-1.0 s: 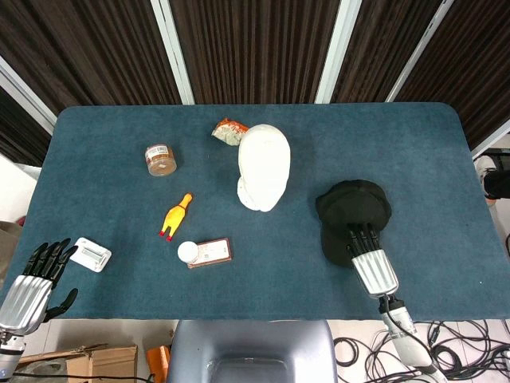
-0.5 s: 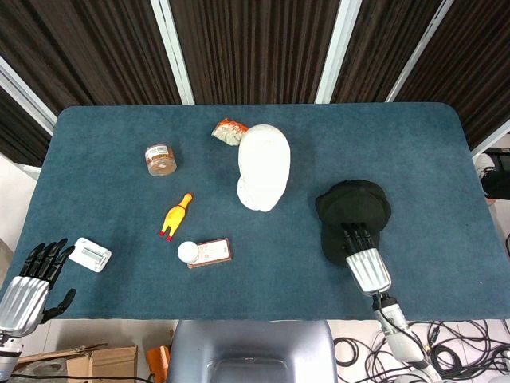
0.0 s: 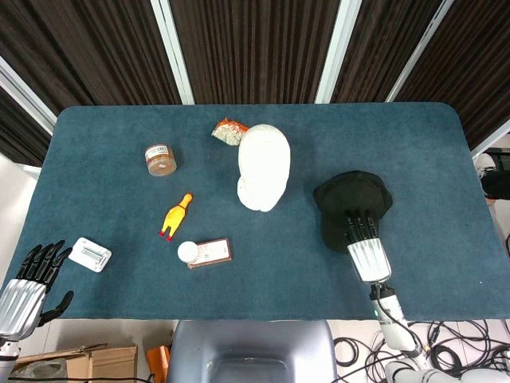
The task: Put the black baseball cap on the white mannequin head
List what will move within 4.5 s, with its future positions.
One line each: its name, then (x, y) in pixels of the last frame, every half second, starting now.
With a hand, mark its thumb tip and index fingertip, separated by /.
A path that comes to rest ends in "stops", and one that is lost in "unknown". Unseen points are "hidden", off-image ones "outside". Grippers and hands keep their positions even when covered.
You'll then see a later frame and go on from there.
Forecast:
black baseball cap: (351, 208) (347, 192) (345, 185) (371, 154) (346, 118) (296, 116) (272, 150) (268, 169) (270, 174) (271, 174)
right robot hand: (347, 232)/(348, 216) (355, 213)/(359, 201) (358, 215)/(359, 207) (385, 189)/(387, 179) (353, 160)/(354, 150) (292, 162)/(290, 154) (270, 196)/(268, 189) (270, 215)/(267, 209) (286, 215)/(280, 201) (376, 252)/(390, 212)

